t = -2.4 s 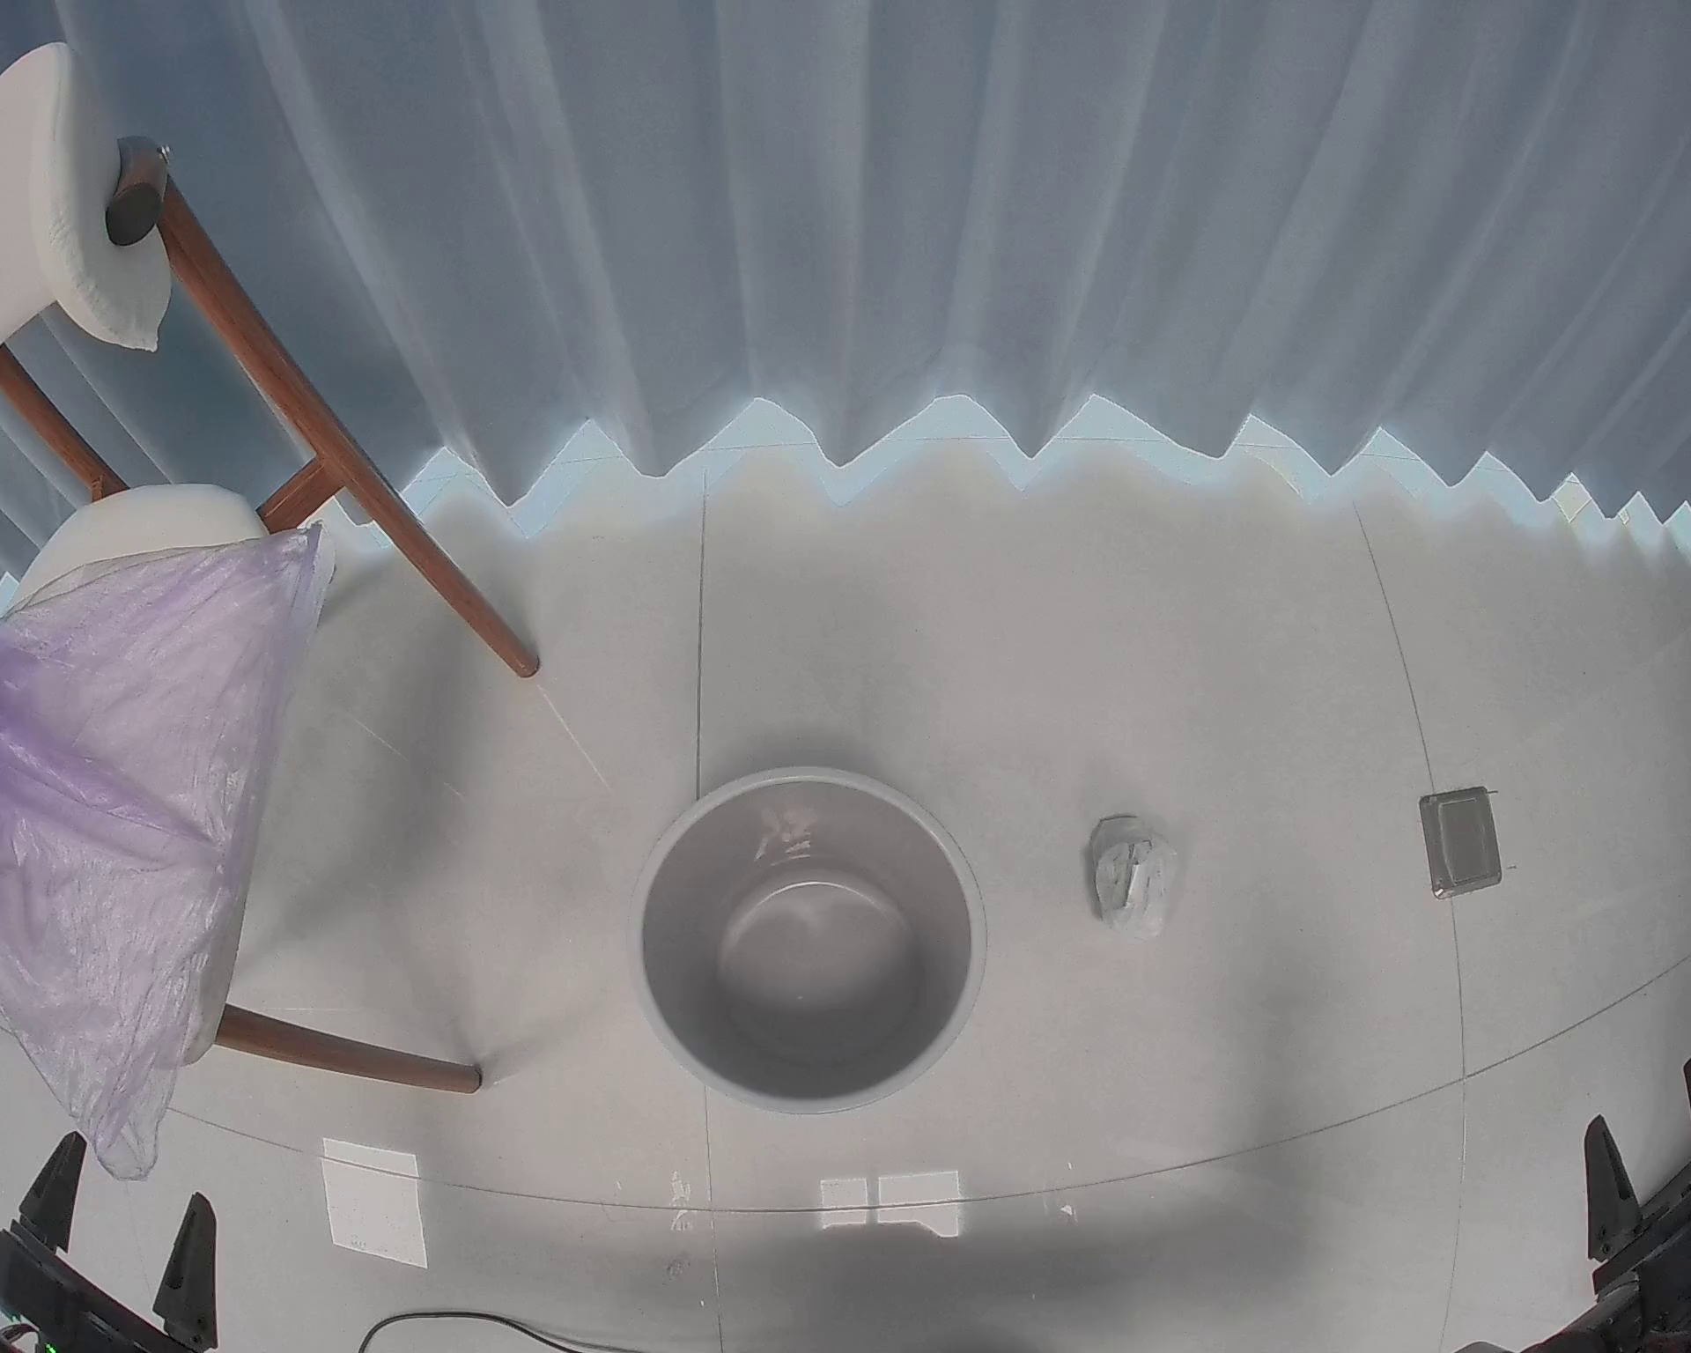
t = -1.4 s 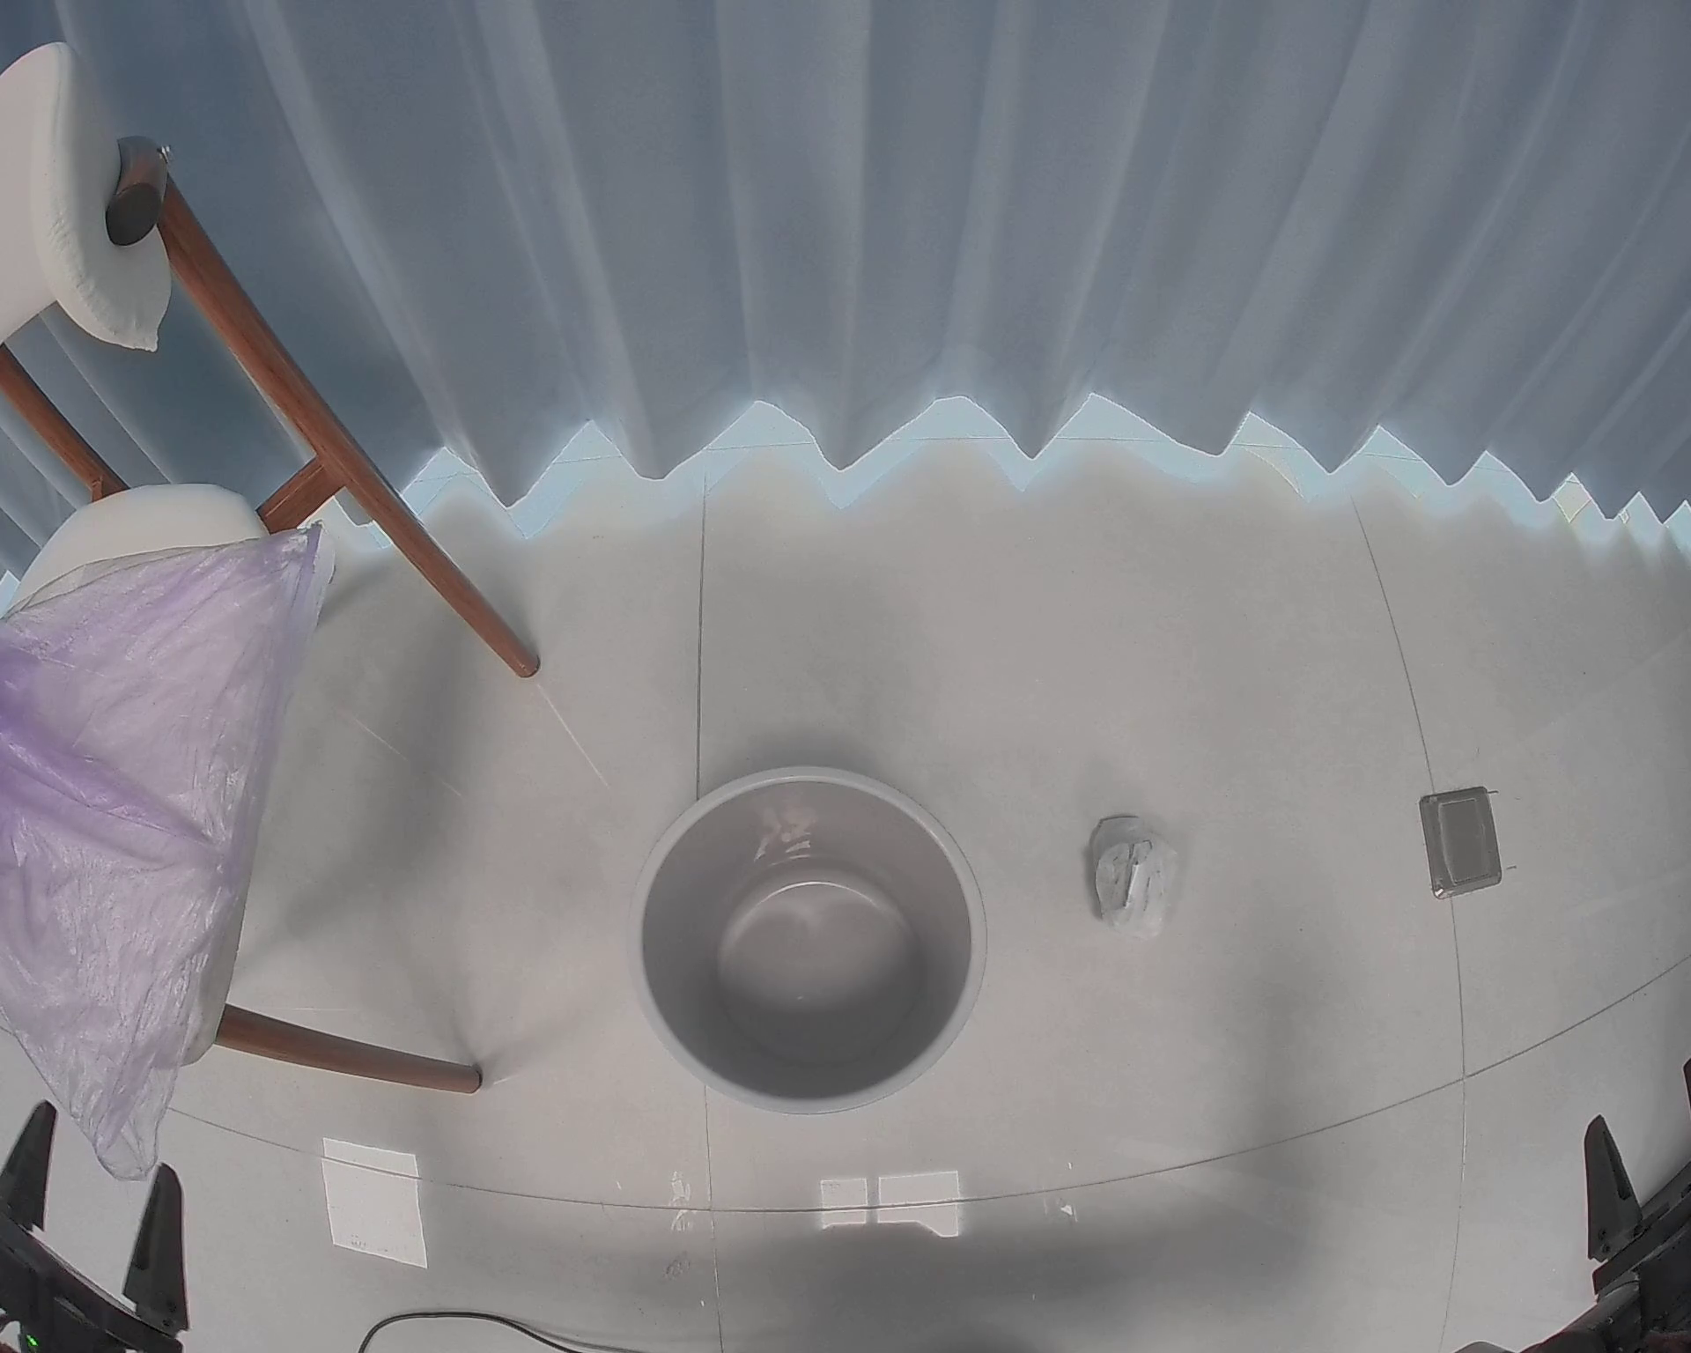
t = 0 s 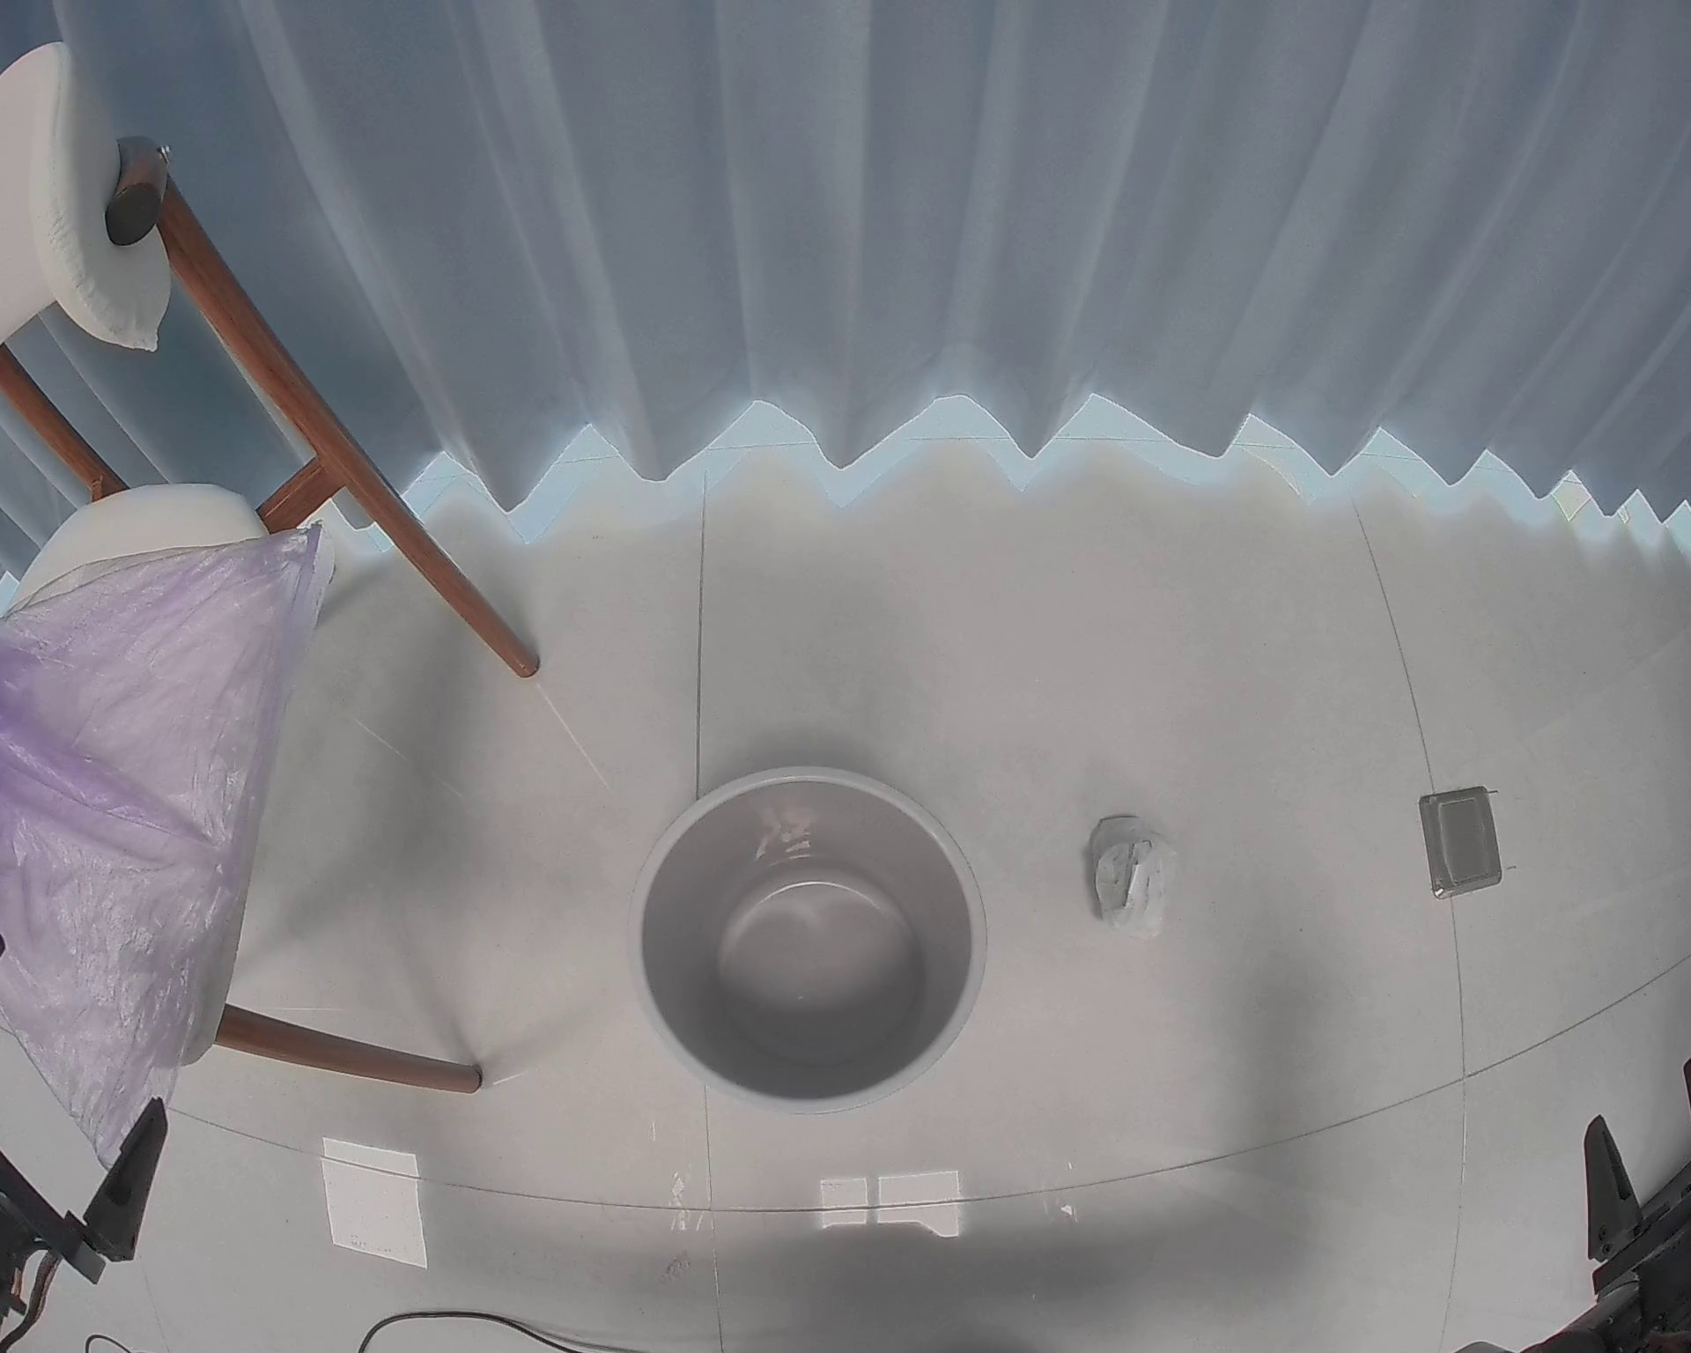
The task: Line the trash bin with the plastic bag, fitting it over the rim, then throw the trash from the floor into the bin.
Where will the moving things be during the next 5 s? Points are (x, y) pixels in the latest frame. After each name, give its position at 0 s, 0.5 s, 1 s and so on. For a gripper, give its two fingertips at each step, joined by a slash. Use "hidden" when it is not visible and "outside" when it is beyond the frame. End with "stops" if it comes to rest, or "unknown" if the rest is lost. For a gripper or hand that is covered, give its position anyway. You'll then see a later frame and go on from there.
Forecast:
purple plastic bag: (127, 806) (127, 806) (127, 806) (127, 806) (127, 806) (129, 806) (132, 806) (148, 817) (153, 817) (218, 805) (283, 794)
robot's left gripper: outside/(153, 1101) (12, 850)/(146, 1021) (54, 784)/(164, 931) (84, 775)/(170, 920) (79, 802)/(173, 953) (158, 787)/(245, 940) (169, 763)/(258, 908) (194, 831)/(219, 868) (215, 845)/(225, 855) (314, 875)/(320, 878) (280, 713)/(279, 708)

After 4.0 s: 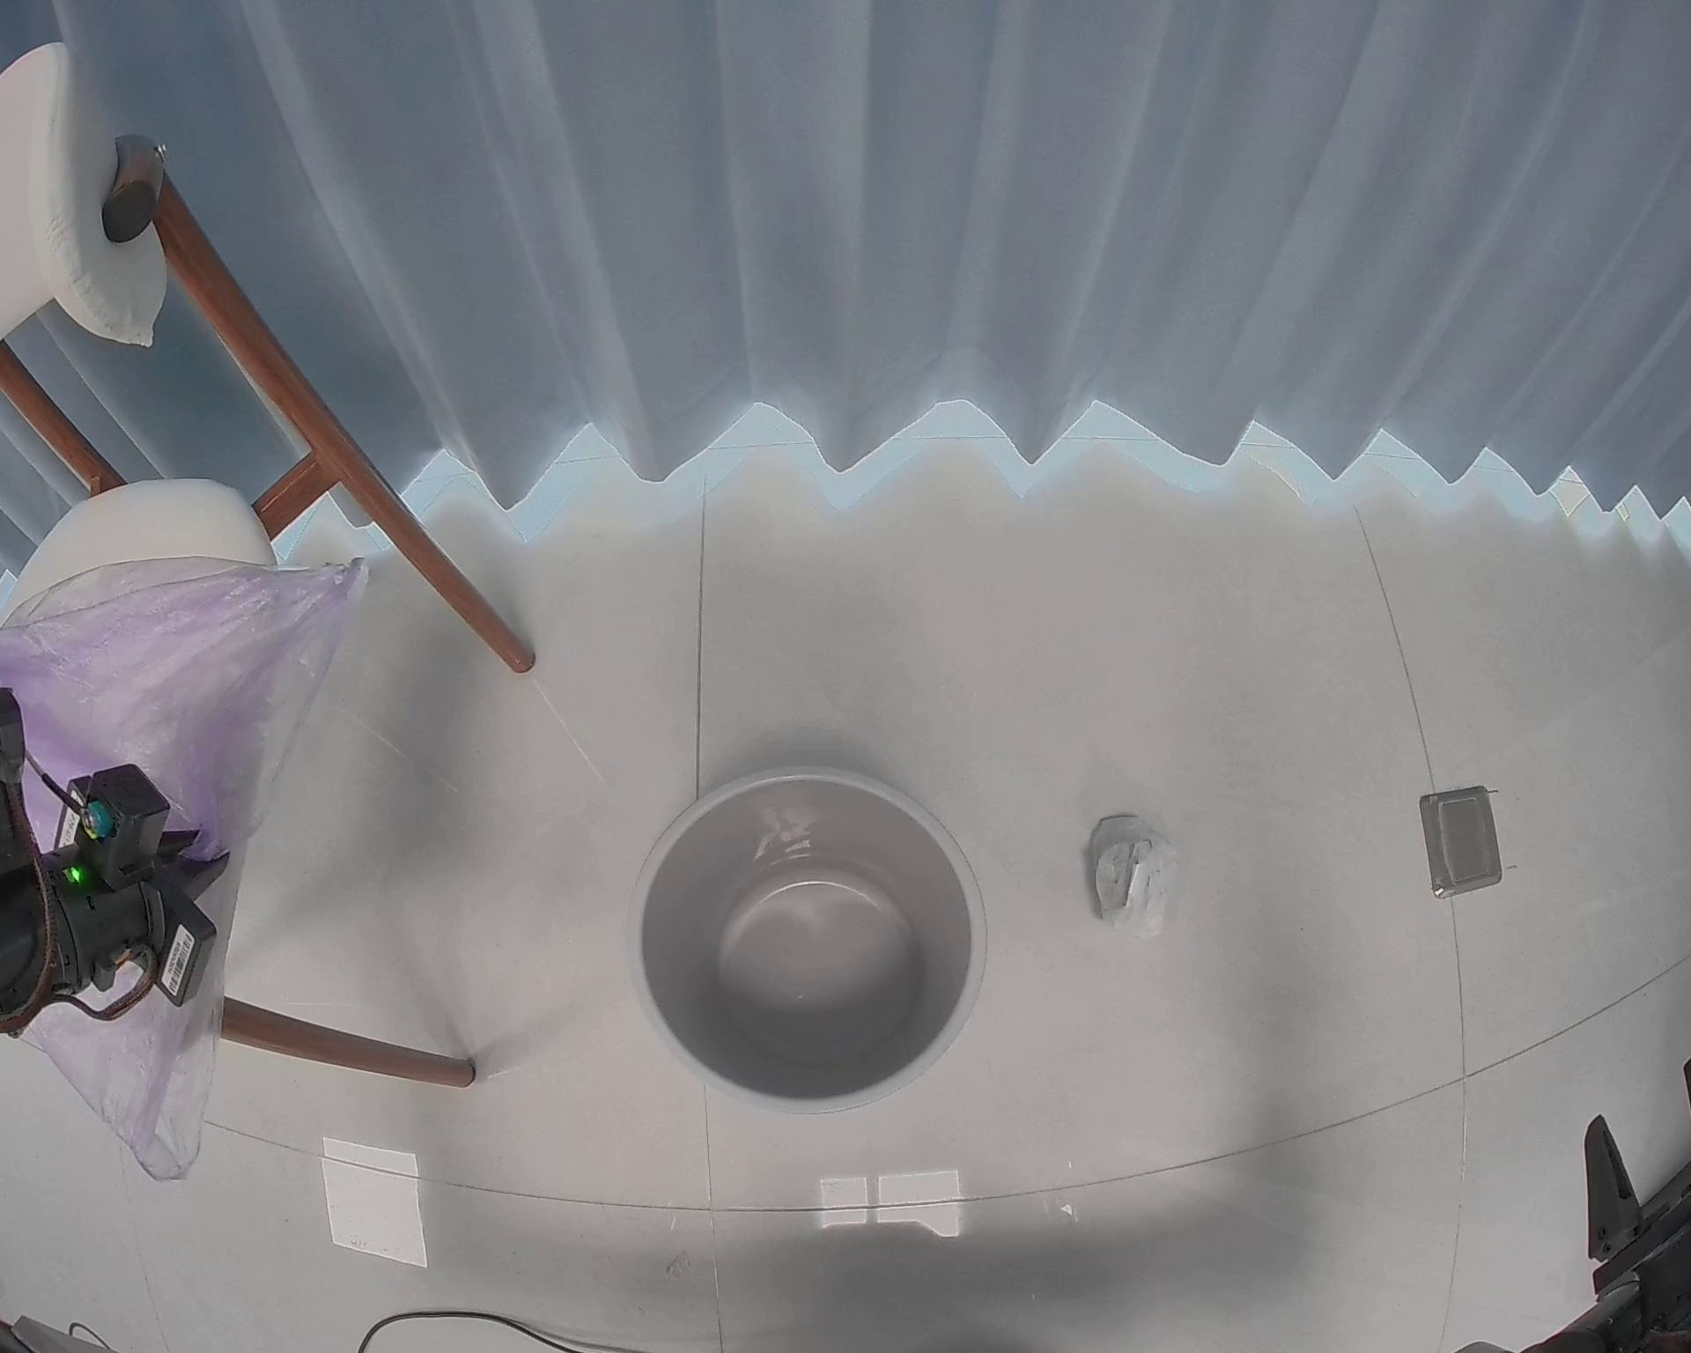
purple plastic bag: (153, 817) (218, 805) (283, 794) (378, 786) (517, 783) (655, 780) (695, 792) (735, 803) (773, 798) (777, 845) (767, 866)
robot's left gripper: (215, 845)/(225, 855) (314, 875)/(320, 878) (280, 713)/(279, 708) (216, 427)/(200, 411) (240, 466)/(219, 450) (549, 763)/(547, 761) (609, 772)/(609, 773) (626, 769)/(623, 768) (664, 721)/(662, 718) (692, 775)/(694, 773) (681, 847)/(683, 846)

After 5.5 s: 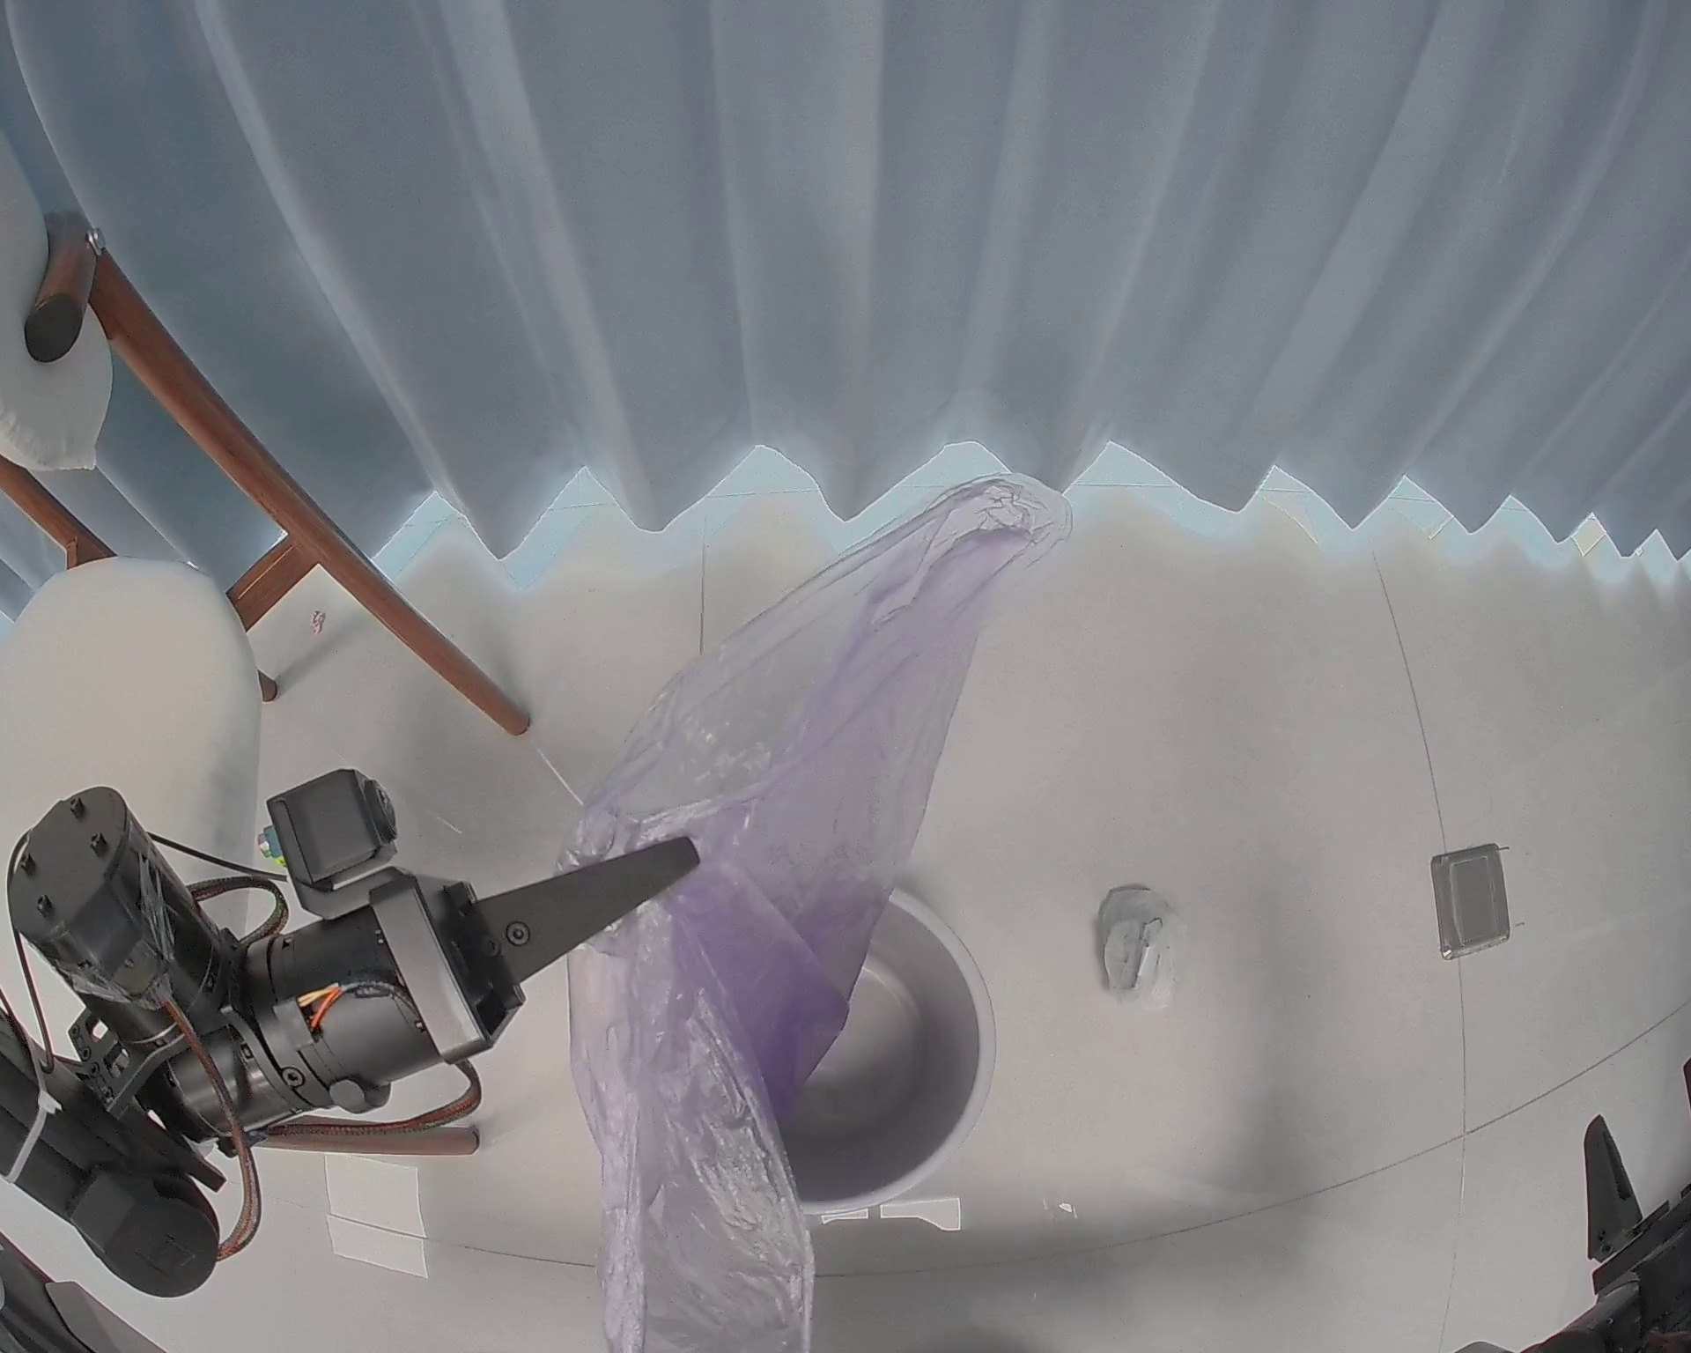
purple plastic bag: (771, 888) (794, 919) (764, 916) (756, 952) (754, 970) (758, 969) (758, 966) (758, 963) (764, 962) (770, 962) (781, 964)
gray round trash bin: (816, 1041) (816, 1046) (795, 1049) (752, 1055) stops
robot's left gripper: (682, 857)/(684, 856) (723, 936)/(725, 936) (692, 860)/(694, 859) (671, 975)/(675, 979) (660, 1022)/(665, 1028) (660, 1018)/(665, 1024) (659, 1014)/(664, 1020) (658, 1008)/(663, 1013) (676, 1018)/(681, 1023) (690, 1001)/(696, 1006) (712, 1009)/(719, 1015)
robot's right gripper: (1598, 1125)/(1688, 1072) (1598, 1125)/(1688, 1072) (1598, 1125)/(1688, 1072) (1598, 1125)/(1688, 1072) (1598, 1125)/(1687, 1073) (1654, 1072)/outside outside (1656, 819)/(1606, 910) (1271, 890)/(1341, 970) (1067, 939)/(1187, 996) (974, 800)/(1081, 903)

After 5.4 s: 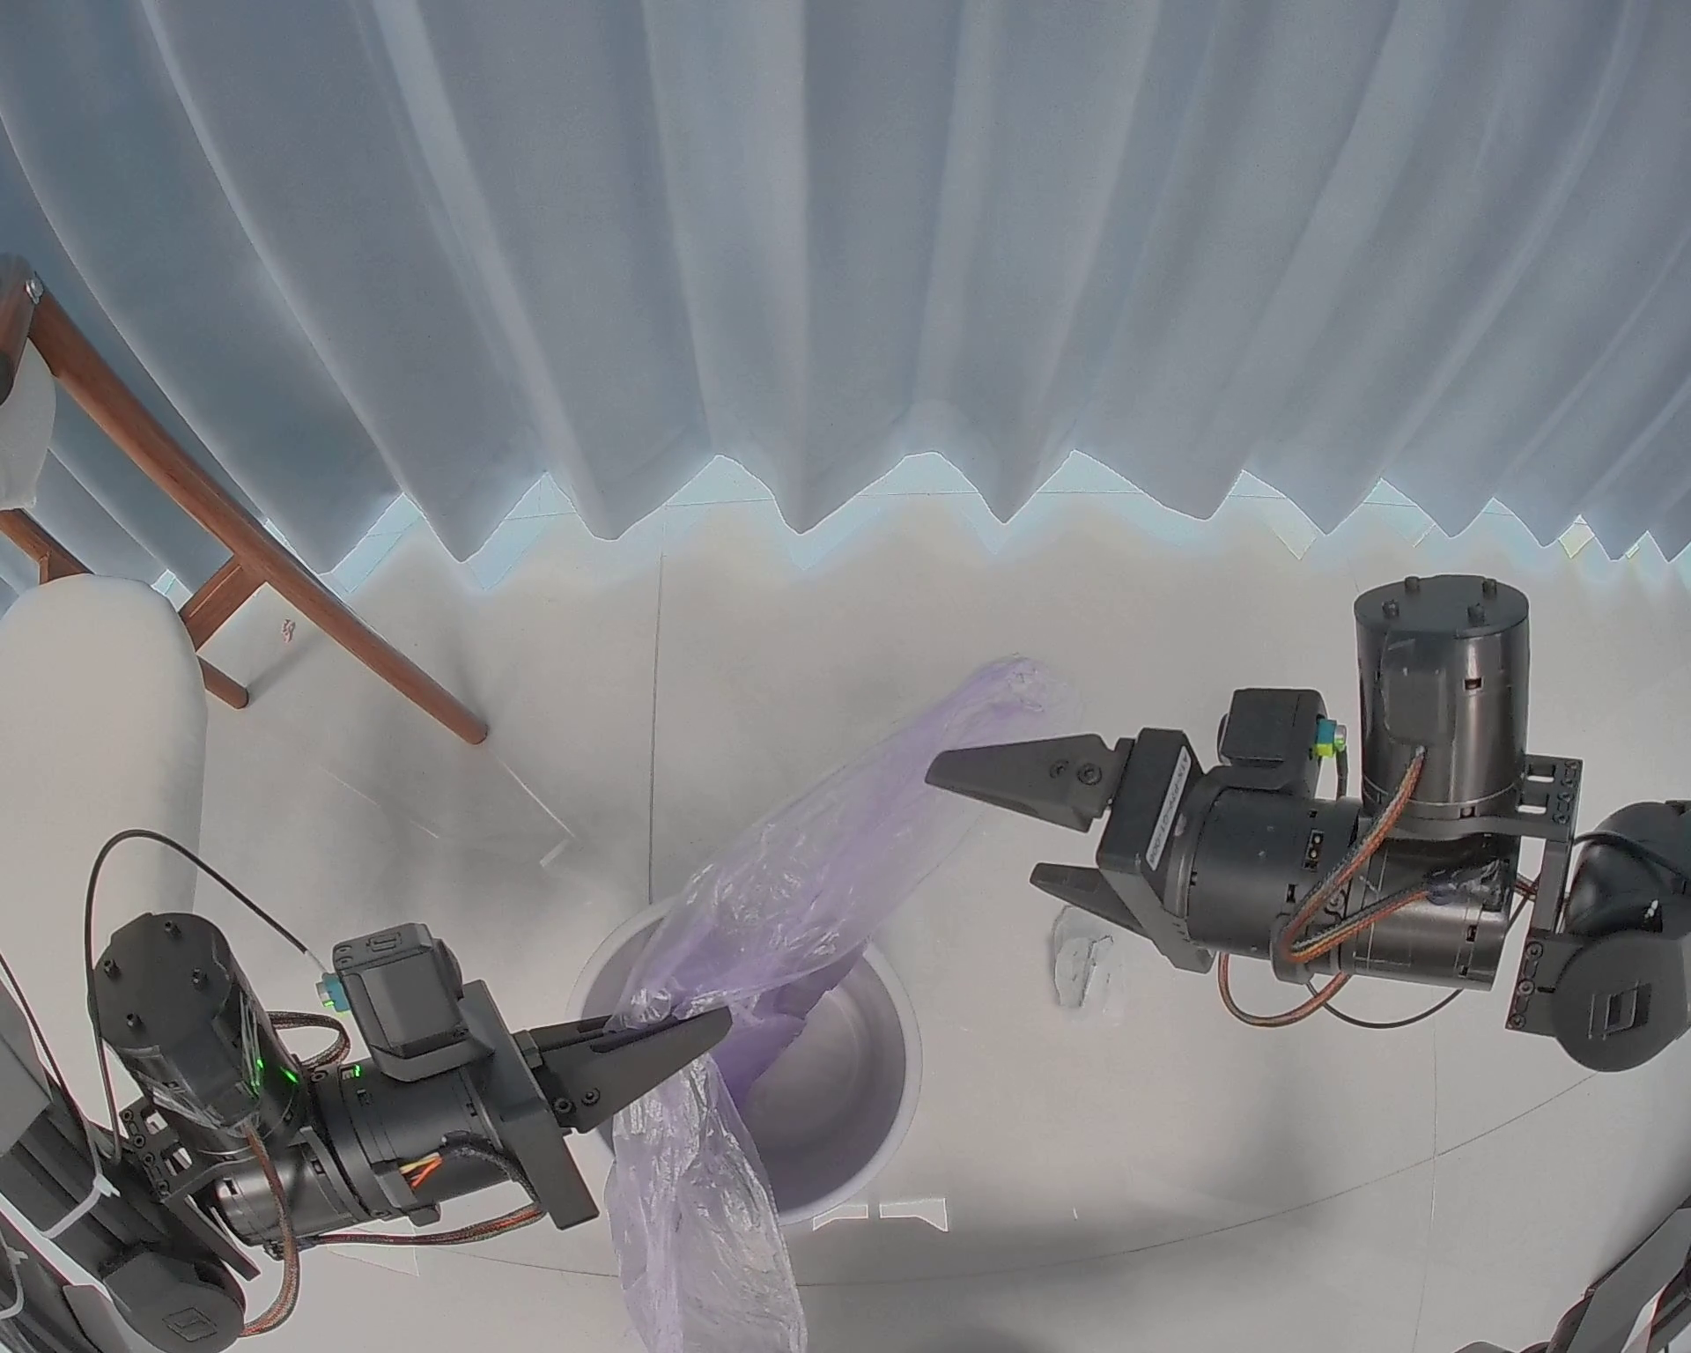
purple plastic bag: (790, 967) (794, 969) (795, 970) (795, 970) (798, 971) (797, 973) (799, 983) (810, 1004) stops
robot's left gripper: (715, 1011)/(721, 1017) (714, 1014)/(721, 1020) (716, 1019)/(722, 1024) (715, 1019)/(722, 1025) (722, 1026)/(729, 1032) (723, 1017)/(729, 1023) (637, 920)/(755, 983) (632, 984)/(750, 1066) (675, 1058)/(786, 1199) (687, 1118)/(792, 1252) (690, 1136)/(784, 1247)
robot's right gripper: (942, 784)/(1044, 886) (991, 798)/(1006, 815) (996, 807)/(1001, 813) (954, 725)/(1033, 829) (977, 767)/(1003, 802) (979, 791)/(984, 796) (1011, 764)/(1014, 769) stops

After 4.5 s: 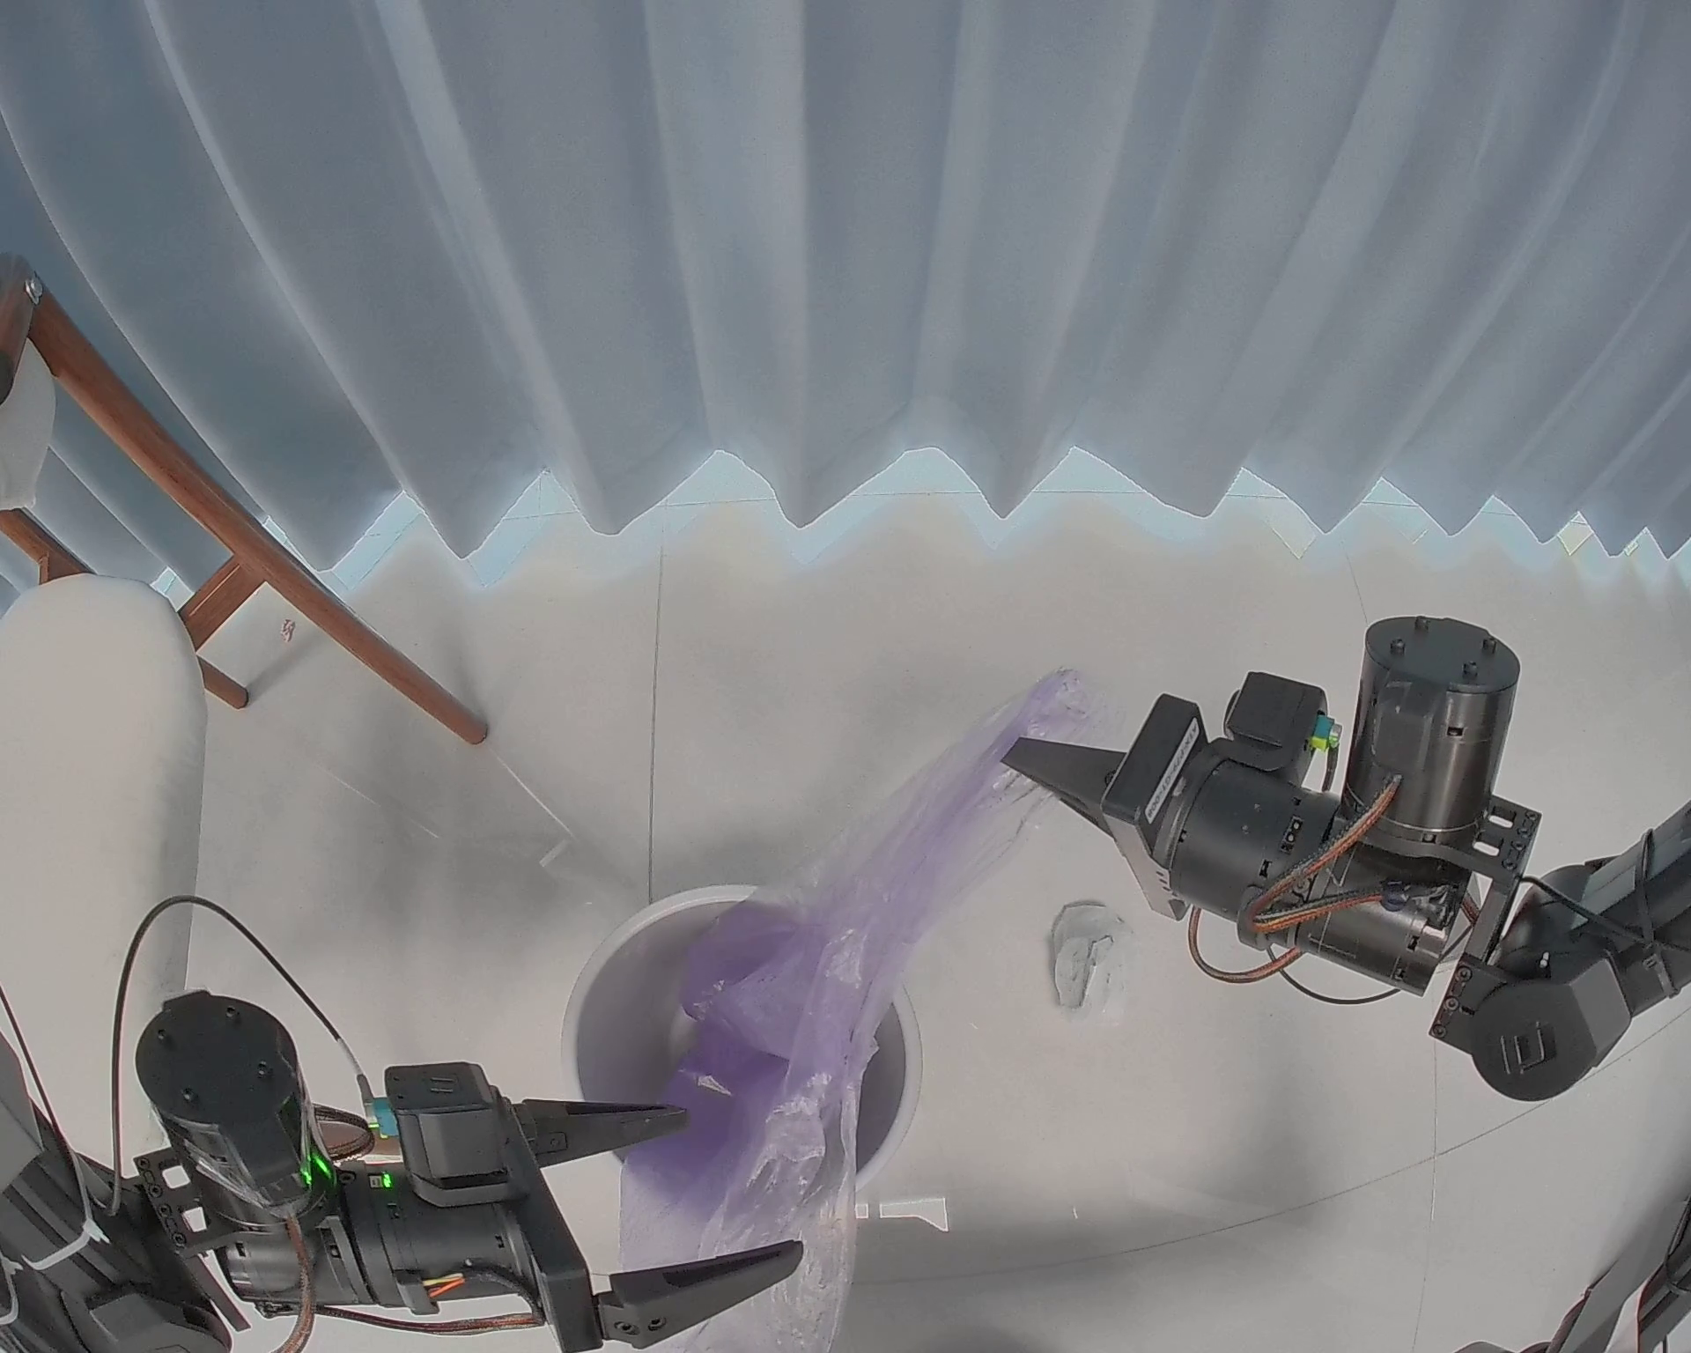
purple plastic bag: (816, 1017) (816, 1015) (802, 1015) (788, 1015) (774, 1014) (760, 1012) (745, 1010) (745, 999) (750, 985) (748, 978) (753, 969)
robot's left gripper: (687, 1118)/(792, 1252) (690, 1136)/(784, 1247) (687, 1118)/(693, 1124) (650, 1057)/(656, 1061) (664, 1045)/(669, 1048) (633, 1027)/(639, 1028) (560, 967)/(565, 968) (508, 958)/(514, 959) (499, 936)/(505, 936) (517, 933)/(521, 932) (529, 900)/(533, 899)
robot's right gripper: (1013, 761)/(1017, 767) (1015, 755)/(1019, 761) (1015, 769)/(1019, 775) (968, 772)/(972, 777) (932, 862)/(936, 866) (964, 861)/(967, 865) (1014, 896)/(1018, 900) (1053, 900)/(1057, 904) (1052, 892)/(1056, 896) (1047, 858)/(1050, 862) (1044, 813)/(1046, 817)

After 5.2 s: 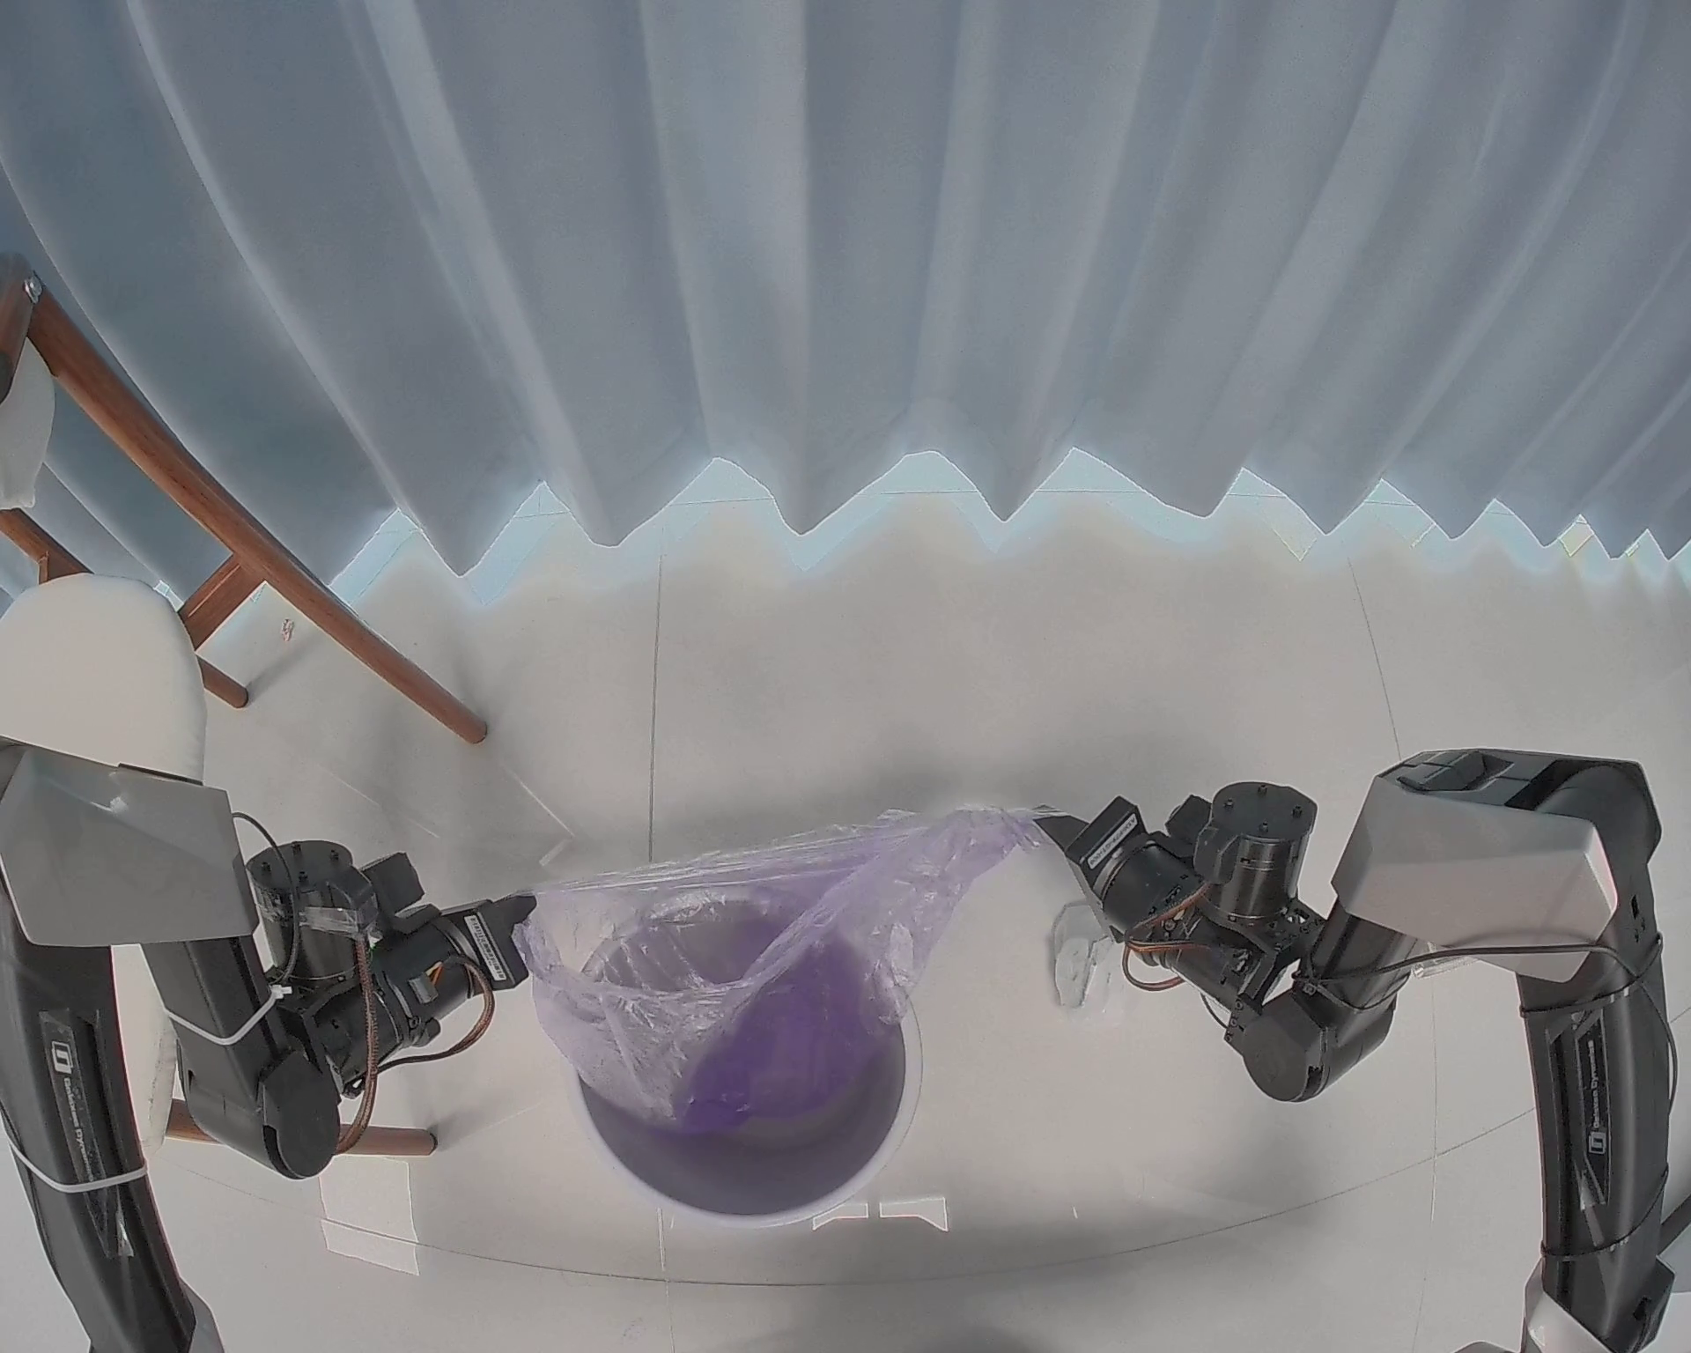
purple plastic bag: (756, 965) (750, 980) (748, 1004) (745, 1004) (724, 1020) (724, 1016) (740, 1012) (766, 1007) (787, 1012) stops
robot's left gripper: (525, 900)/(529, 899) (534, 947)/(539, 946) (530, 1008)/(535, 1008) (524, 1026)/(529, 1026) (522, 1076)/(527, 1077) (540, 1092)/(545, 1094) (548, 1097)/(553, 1099) (543, 1095)/(548, 1097) (542, 1096)/(547, 1097) (540, 1095)/(545, 1097) (541, 1047)/(546, 1048)
robot's right gripper: (1041, 819)/(1043, 823) (1037, 861)/(1039, 865) (1024, 920)/(1029, 925) (1005, 817)/(1059, 891) (907, 819)/(953, 925) (839, 877)/(898, 972) (829, 1001)/(859, 1026) (927, 1034)/(931, 1036) (965, 1128)/(970, 1130) (901, 1151)/(960, 1163) (895, 1027)/(982, 1079)

